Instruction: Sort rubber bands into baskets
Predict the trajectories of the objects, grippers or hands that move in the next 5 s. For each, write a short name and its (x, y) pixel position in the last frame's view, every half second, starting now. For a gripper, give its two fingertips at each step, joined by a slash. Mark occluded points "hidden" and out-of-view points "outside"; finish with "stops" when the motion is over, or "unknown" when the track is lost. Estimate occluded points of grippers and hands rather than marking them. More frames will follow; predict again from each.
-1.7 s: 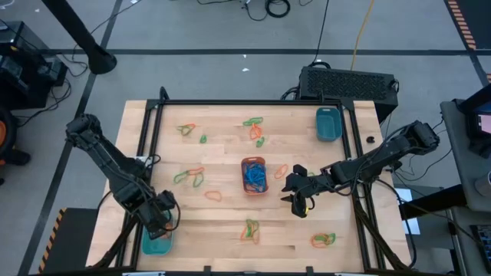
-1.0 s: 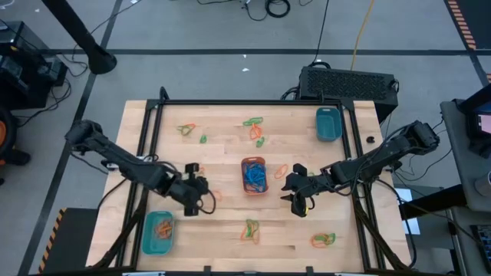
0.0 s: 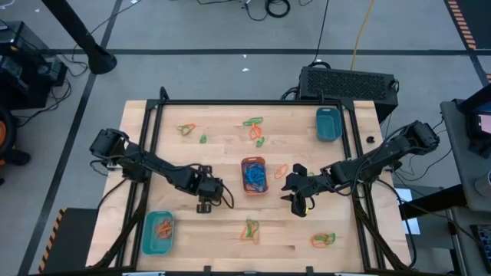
robot's left gripper: (212, 189)/(212, 196) (210, 192)/(210, 192) (183, 214)/(183, 214) (150, 231)/(150, 231) (145, 225)/(145, 225) (152, 218)/(152, 219) (153, 216)/(153, 218) (153, 214)/(154, 219) (209, 173)/(210, 178) (236, 131)/(237, 136) (249, 123)/(250, 128)
robot's right gripper: (281, 198)/(282, 190) (281, 198)/(282, 190) (281, 198)/(282, 190) (281, 198)/(282, 190) (281, 198)/(282, 190) (281, 198)/(282, 190) (281, 198)/(282, 190) (281, 198)/(282, 190) (280, 193)/(281, 186) (276, 169)/(279, 162) (268, 143)/(271, 137)

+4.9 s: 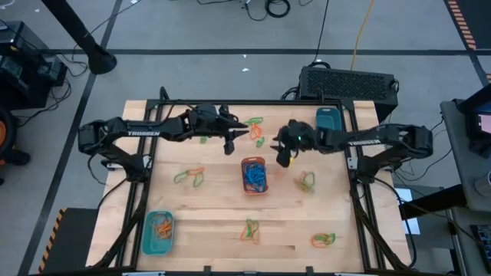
orange rubber band: (255, 131) hidden hidden hidden (255, 135) (252, 152) (251, 180) (251, 190) stops
robot's left gripper: (247, 127)/(248, 132) (247, 118)/(248, 123) (246, 123)/(247, 128) (246, 123)/(247, 128) (243, 134)/(243, 139) (241, 151)/(240, 156) (243, 180)/(241, 185) (242, 191)/(239, 196) (243, 188)/(241, 193) (245, 186)/(243, 190) (252, 184)/(250, 189)
robot's right gripper: (270, 146)/(273, 140) (257, 141)/(258, 135) (255, 137)/(257, 134) (258, 128)/(258, 128) (259, 129)/(259, 129) (254, 157)/(254, 157) (254, 191)/(254, 191) (255, 199)/(255, 199) (252, 194)/(252, 194) stops

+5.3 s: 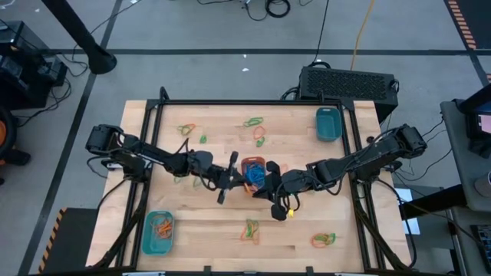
orange rubber band: (249, 189) (249, 189) hidden hidden hidden (167, 228) hidden (163, 228) stops
robot's left gripper: (252, 184)/(252, 185) (249, 187)/(249, 187) (204, 206)/(204, 206) (172, 221)/(172, 221) (162, 226)/(162, 228) (157, 228)/(158, 233) (216, 205)/(215, 211) (228, 202)/(226, 208) (227, 204)/(225, 210) (227, 204)/(225, 210) (232, 209)/(230, 215)
robot's right gripper: (253, 195)/(253, 195) (255, 194)/(254, 189) (276, 198)/(277, 192) (281, 204)/(282, 198) (280, 204)/(281, 198) (281, 206)/(282, 200) (298, 187)/(300, 181) (305, 171)/(308, 167) (304, 174)/(307, 170) (302, 174)/(302, 174) (290, 173)/(290, 173)

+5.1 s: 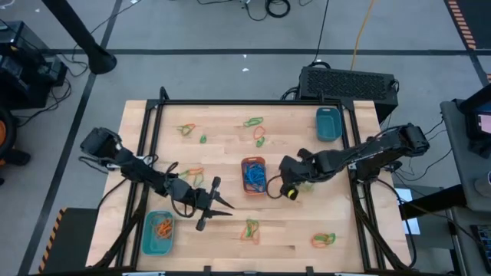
orange rubber band: hidden (268, 206) (262, 212) (263, 212) (263, 212) hidden hidden (165, 227) (163, 227) hidden hidden
robot's left gripper: (234, 209)/(232, 215) (251, 212)/(249, 218) (264, 209)/(262, 215) (263, 212)/(263, 213) (263, 214)/(263, 214) (246, 217)/(246, 217) (194, 228)/(194, 228) (161, 233)/(161, 234) (156, 227)/(156, 231) (173, 224)/(173, 229) (208, 220)/(207, 226)
robot's right gripper: (287, 175)/(287, 175) (265, 206)/(265, 206) (263, 210)/(263, 210) (263, 210)/(263, 210) (264, 211)/(264, 208) (271, 211)/(270, 202) (270, 210)/(270, 200) (271, 210)/(270, 200) (271, 210)/(270, 201) (285, 203)/(286, 194) (274, 212)/(274, 203)

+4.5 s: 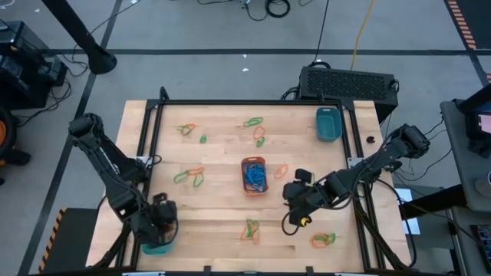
orange rubber band: (255, 236) (255, 236) (255, 236) (255, 236) (256, 237) (253, 235) (251, 233) (249, 232) (249, 232) (246, 232) (213, 231)
robot's left gripper: (173, 224)/(173, 229) (208, 220)/(207, 226) (219, 222)/(218, 228) (227, 219)/(226, 225) (227, 221)/(225, 227) (228, 222)/(227, 228) (242, 227)/(241, 233) (251, 224)/(250, 231) (252, 229)/(250, 235) (251, 231)/(251, 232) (220, 232)/(220, 232)
robot's right gripper: (285, 203)/(286, 194) (274, 212)/(274, 203) (263, 245)/(258, 237) (259, 245)/(254, 236) (258, 242)/(258, 241) (254, 239)/(254, 239) (251, 235)/(251, 235) (250, 234)/(250, 234) (250, 234)/(250, 234) (251, 234)/(250, 232) (258, 238)/(255, 231)

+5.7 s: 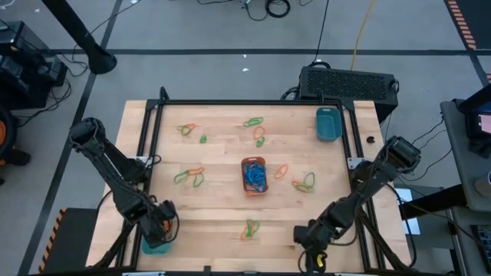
orange rubber band: hidden hidden hidden hidden hidden hidden hidden (269, 247) (263, 240) (259, 235) (258, 234)
robot's left gripper: (161, 228)/(161, 228) (157, 225)/(158, 228) (156, 221)/(157, 227) (186, 227)/(185, 233) (193, 228)/(192, 235) (196, 225)/(194, 232) (206, 227)/(204, 234) (242, 239)/(239, 245) (256, 229)/(253, 236) stops
robot's right gripper: (308, 261)/(309, 255) (314, 260)/(314, 253) (313, 259)/(314, 252) (320, 252)/(321, 245) (323, 253)/(323, 246) (322, 246)/(322, 246) (300, 246)/(300, 246) (271, 252)/(271, 252) (266, 244)/(266, 244) (262, 239)/(262, 239) (261, 239)/(261, 239)

